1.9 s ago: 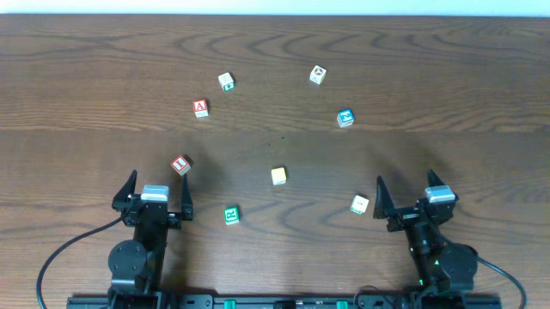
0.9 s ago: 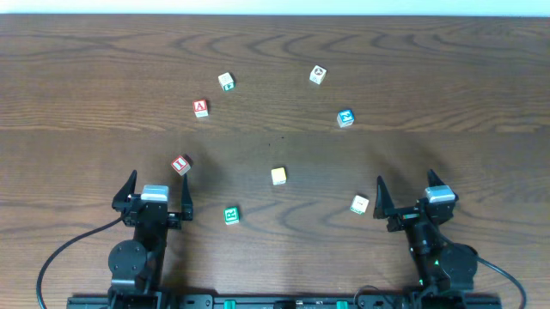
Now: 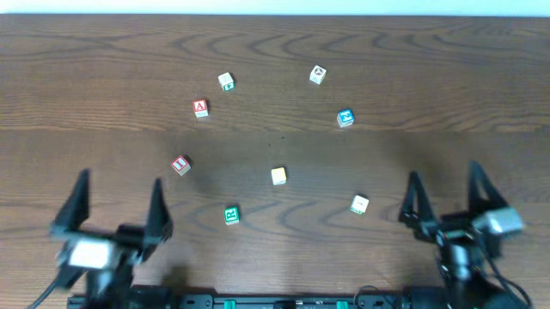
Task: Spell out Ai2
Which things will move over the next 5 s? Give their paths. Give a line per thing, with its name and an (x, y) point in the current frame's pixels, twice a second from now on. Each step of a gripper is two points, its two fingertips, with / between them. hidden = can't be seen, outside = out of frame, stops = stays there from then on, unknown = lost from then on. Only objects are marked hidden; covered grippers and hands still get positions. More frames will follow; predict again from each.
red letter A block: (200, 108) (200, 108) (200, 108) (200, 108) (200, 108) (200, 108) (200, 108) (200, 108) (199, 109) (198, 109) (231, 124)
robot's left gripper: (86, 169)/(155, 177) (44, 107)/(128, 119) (139, 87)/(189, 90) (167, 101)/(206, 95) (181, 95)/(217, 84) (187, 92)/(224, 90) (178, 104)/(209, 98) (188, 111)/(213, 105) (189, 109)/(207, 105) (193, 109)/(202, 107) (228, 118)/(238, 118)
robot's right gripper: (415, 172)/(469, 162) (461, 136)/(526, 140) (393, 124)/(439, 135) (376, 129)/(418, 141) (390, 127)/(433, 144) (390, 130)/(433, 147) (390, 132)/(434, 149) stops

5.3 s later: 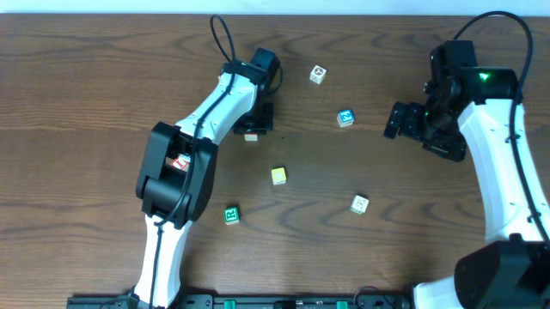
red letter A block: (251, 132) (256, 133) (261, 133) stops
robot's left gripper: (247, 132)/(257, 132) (264, 130)/(273, 130) (262, 132)/(272, 133) (259, 132)/(273, 133) (257, 122)/(273, 123) (213, 96)/(249, 100) (100, 179)/(157, 173) (105, 205)/(145, 175) (137, 203)/(175, 167) (155, 195)/(188, 165) (164, 188)/(194, 161)
robot's right gripper: (390, 135)/(434, 152) (390, 136)/(434, 152) (390, 136)/(434, 153) (390, 136)/(434, 153) (391, 137)/(435, 153) (389, 144)/(432, 160) (384, 143)/(428, 156) (383, 149)/(428, 162) (383, 149)/(428, 162) (387, 152)/(434, 164) (388, 151)/(434, 163)

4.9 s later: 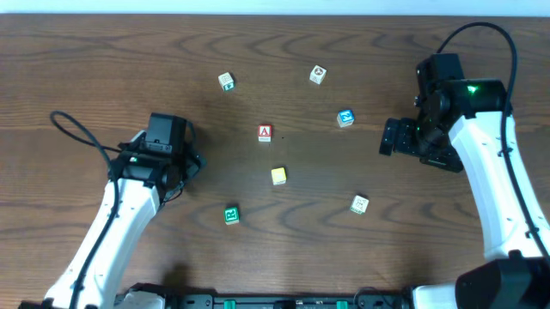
robot's left gripper: (160, 188)/(190, 160) (172, 184)/(201, 158) (171, 178)/(193, 154) (174, 172)/(188, 158) (177, 168)/(185, 161) (181, 168)/(190, 162) (193, 134)/(204, 130) (243, 124)/(254, 125) (255, 118)/(266, 119) (271, 128)/(281, 130) (280, 133)/(290, 136)
robot's right gripper: (388, 151)/(434, 163) (388, 151)/(434, 163) (388, 150)/(434, 162) (386, 152)/(432, 164) (384, 153)/(429, 165) (383, 149)/(427, 161) (383, 138)/(428, 151) (394, 134)/(442, 148) (395, 141)/(442, 155) stops

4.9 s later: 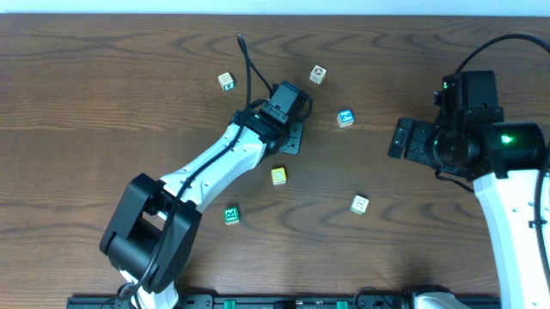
robot's left gripper: (280, 134)/(290, 136) (282, 134)/(292, 136) (281, 129)/(290, 131) (277, 128)/(287, 129) (277, 133)/(286, 134) (280, 134)/(290, 135) (279, 133)/(288, 134) (277, 132)/(291, 134) (278, 131)/(292, 132) (273, 115)/(289, 117) (236, 122)/(247, 122)

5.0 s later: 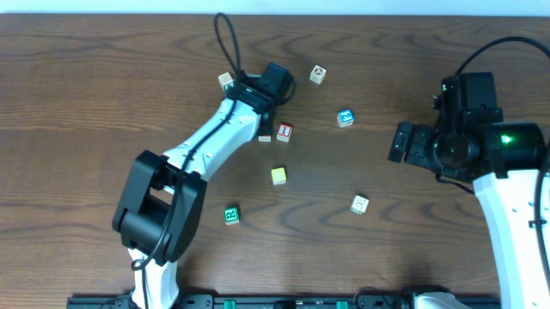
robot's left gripper: (236, 122)/(247, 122) (243, 134)/(252, 133) (249, 129)/(258, 128) (251, 127)/(260, 126) (254, 126)/(261, 125) (244, 124)/(253, 123) (182, 86)/(230, 83) (154, 133)/(206, 135) stops
robot's right gripper: (395, 147)/(443, 161) (395, 147)/(443, 161) (395, 147)/(443, 161) (395, 147)/(443, 161) (395, 147)/(443, 161) (395, 146)/(443, 161) (368, 154)/(413, 166) (347, 149)/(386, 160) (314, 139)/(350, 145) (304, 131)/(340, 136) (303, 133)/(339, 135)

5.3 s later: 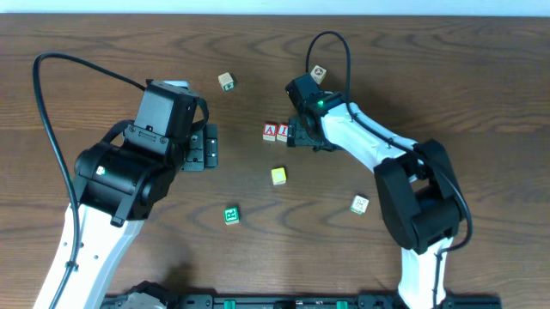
robot's right gripper: (300, 138)/(335, 140) (297, 129)/(332, 132) (296, 127)/(331, 130) (309, 118)/(347, 122) (358, 113)/(390, 135) (346, 100)/(363, 130) (339, 105)/(353, 132) (340, 106)/(351, 128) (343, 113)/(350, 125) (337, 118)/(344, 125) (320, 121)/(330, 123)

